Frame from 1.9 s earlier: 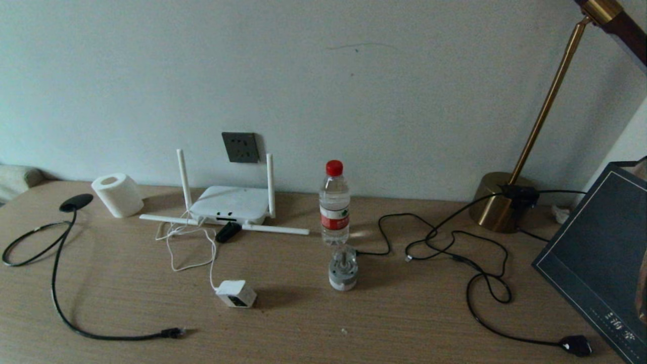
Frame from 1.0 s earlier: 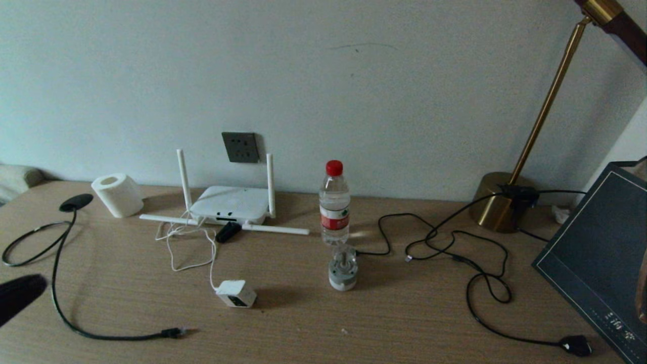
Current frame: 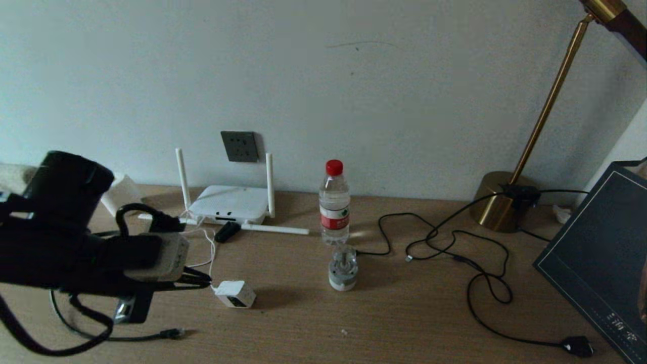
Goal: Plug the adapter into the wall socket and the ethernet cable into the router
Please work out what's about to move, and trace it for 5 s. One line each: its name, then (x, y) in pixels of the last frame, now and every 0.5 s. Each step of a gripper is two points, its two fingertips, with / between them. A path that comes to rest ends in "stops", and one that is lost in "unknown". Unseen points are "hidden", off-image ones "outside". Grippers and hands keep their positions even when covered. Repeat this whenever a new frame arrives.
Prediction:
white power adapter: (236, 294) (236, 294) (236, 294) (236, 294) (236, 294) (236, 294) (236, 294) (240, 293) (234, 225) (184, 181) (178, 185)
left gripper: (210, 284)/(211, 278) (220, 287)/(232, 252) (207, 307)/(231, 259) (226, 310)/(249, 259) (226, 317)/(250, 265) (226, 320)/(249, 267) (230, 310)/(246, 275) (244, 305)/(246, 282) (246, 236)/(237, 217) (204, 188)/(192, 176) (195, 185)/(181, 182)

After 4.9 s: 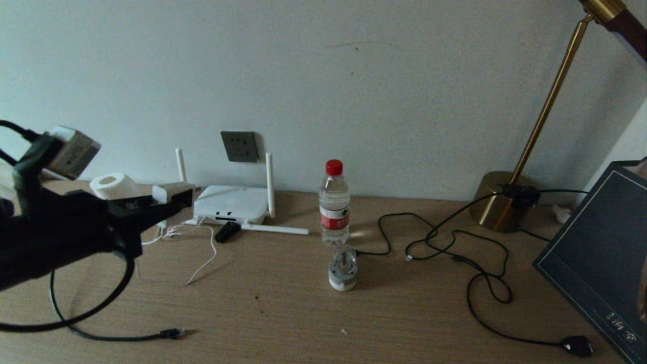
white power adapter: (174, 195) (189, 158) (205, 151) (217, 152) (223, 149) (227, 149) stops
left gripper: (193, 196)/(179, 192) (202, 153)/(186, 155) (215, 144)/(200, 150) (226, 146)/(212, 150) (231, 144)/(217, 148) (235, 145)/(221, 149) stops

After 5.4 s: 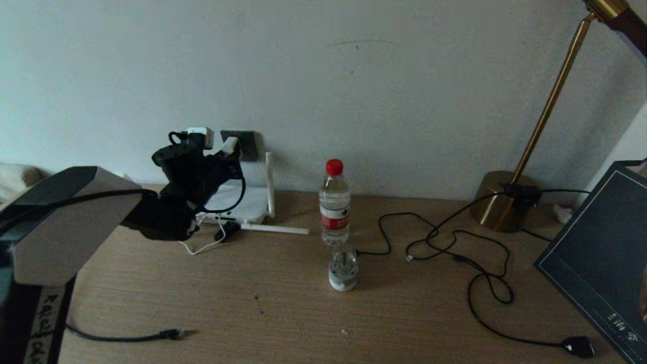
left gripper: (240, 145)/(224, 148) (241, 145)/(226, 148) (242, 146)/(227, 149) (243, 146)/(228, 149) (244, 147)/(227, 151) (247, 154)/(222, 154) (250, 160)/(217, 158) (236, 182)/(203, 169) (211, 214)/(183, 184) (167, 283)/(163, 232) (140, 330)/(158, 269)

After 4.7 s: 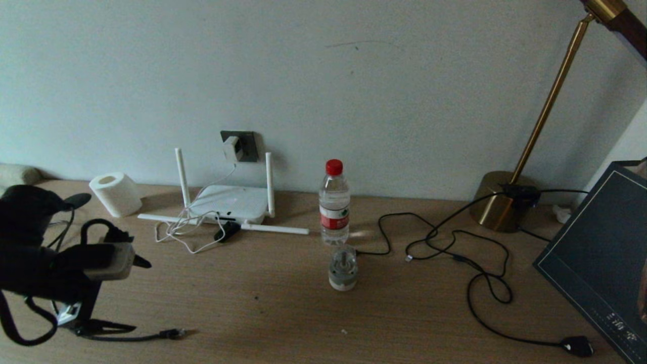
black ethernet cable: (63, 283) (63, 283) (63, 283) (63, 283) (64, 282) (71, 272) (81, 257) (98, 225) (114, 194) (124, 181) (142, 176)
left gripper: (136, 328)/(152, 266) (143, 332)/(164, 273) (155, 342)/(177, 282) (160, 347)/(181, 291) (165, 341)/(180, 300) (171, 322)/(177, 302) (181, 294)/(181, 288) (203, 241)/(203, 234) (225, 188)/(225, 179) (252, 169)/(251, 160) (289, 166)/(288, 158)

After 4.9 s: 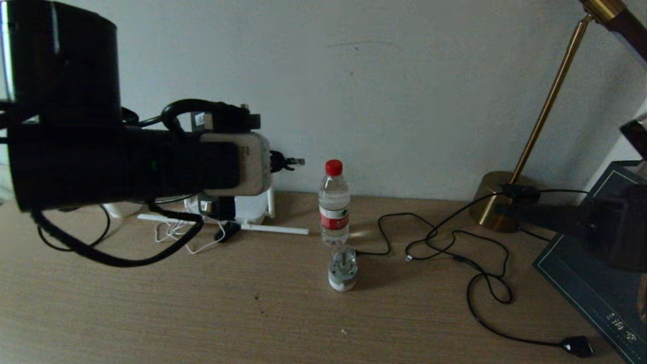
black ethernet cable: (139, 176) (149, 178) (163, 179) (173, 180) (177, 180) (181, 181) stops
left gripper: (284, 165)/(283, 157) (302, 170)/(301, 161) (324, 171)/(324, 163) (340, 173)/(340, 164) (346, 175)/(346, 166) (351, 176)/(351, 169) (354, 178)/(354, 171) (355, 179)/(355, 172) (354, 180)/(354, 173) (353, 181)/(353, 174) (350, 189)/(350, 167)
right gripper: (493, 207)/(496, 211) (387, 168)/(389, 172) (366, 165)/(369, 169) (355, 163)/(358, 167) (351, 159)/(355, 164) (346, 160)/(351, 165) (342, 166)/(347, 171) (342, 169)/(347, 174) (341, 171)/(345, 175) stops

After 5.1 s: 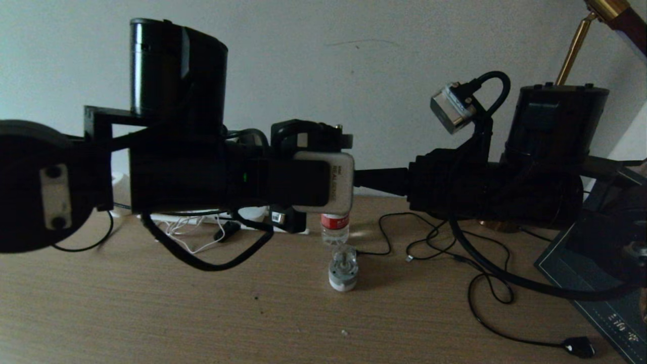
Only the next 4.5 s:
black ethernet cable: (183, 184) (183, 184) (183, 184) (192, 184) (208, 183) (223, 182) (228, 182) (228, 184) (227, 188) (227, 191)
left gripper: (349, 192)/(349, 164) (346, 207)/(346, 149) (340, 207)/(340, 143) (345, 209)/(346, 133) (356, 213)/(360, 119) (368, 217)/(374, 104) (379, 201)/(385, 85) (382, 198)/(385, 80) (384, 204)/(388, 86) (387, 212)/(392, 93)
right gripper: (339, 175)/(342, 178) (339, 175)/(342, 178) (339, 175)/(342, 178) (351, 162)/(353, 168) (371, 140)/(372, 152) (391, 118)/(391, 137) (396, 118)/(396, 138) (393, 125)/(393, 145) (391, 131)/(391, 151) (389, 137)/(389, 156)

